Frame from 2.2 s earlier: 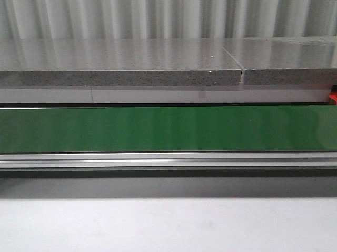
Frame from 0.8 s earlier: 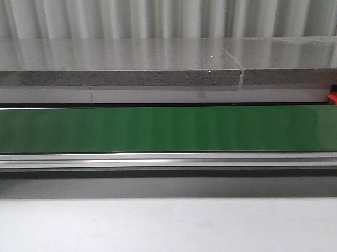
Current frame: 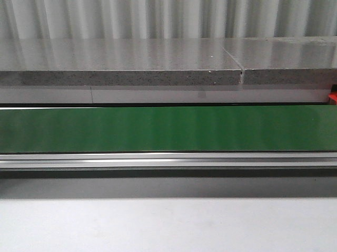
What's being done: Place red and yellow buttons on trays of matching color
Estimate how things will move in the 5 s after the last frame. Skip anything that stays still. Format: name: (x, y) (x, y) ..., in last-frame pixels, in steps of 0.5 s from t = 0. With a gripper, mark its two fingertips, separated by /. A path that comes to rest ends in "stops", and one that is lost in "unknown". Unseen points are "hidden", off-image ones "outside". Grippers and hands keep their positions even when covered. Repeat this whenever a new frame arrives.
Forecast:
red mushroom push button: hidden hidden hidden (1, 123) (5, 112) (16, 110) (31, 110) (46, 109) (64, 109) (79, 109) (96, 109)

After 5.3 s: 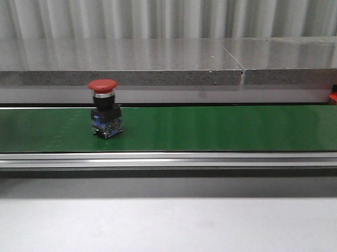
red mushroom push button: (106, 109) (121, 109) (136, 109) (152, 109) (168, 108) (184, 108) (200, 108) (217, 108) (229, 107) (268, 91) (336, 66)
yellow mushroom push button: hidden hidden hidden (4, 110) (14, 108) (25, 105) (38, 104) (53, 103) (68, 103) (83, 103) (99, 103)
robot's right gripper: outside outside outside outside outside outside (302, 52)/outside (237, 76)/(268, 70) (229, 100)/(244, 96) (259, 71)/(275, 69) outside

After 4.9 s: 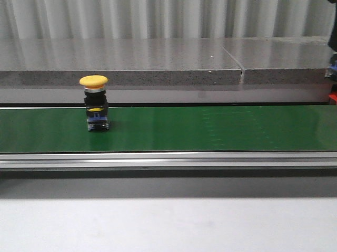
yellow mushroom push button: (96, 103) (111, 103) (125, 103) (140, 103) (155, 103) (170, 102) (187, 102) (203, 102) (219, 102) (237, 98) (254, 82)
robot's right gripper: outside outside outside outside outside outside outside (305, 59)/outside (233, 85)/(266, 85) (228, 91)/(245, 90) (266, 64)/(285, 65)

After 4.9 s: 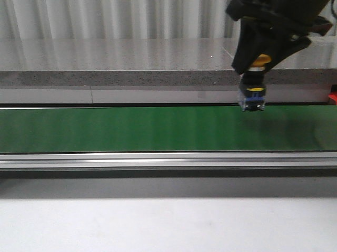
robot's right gripper: (246, 70)/(265, 71) outside outside outside outside outside outside outside outside stops

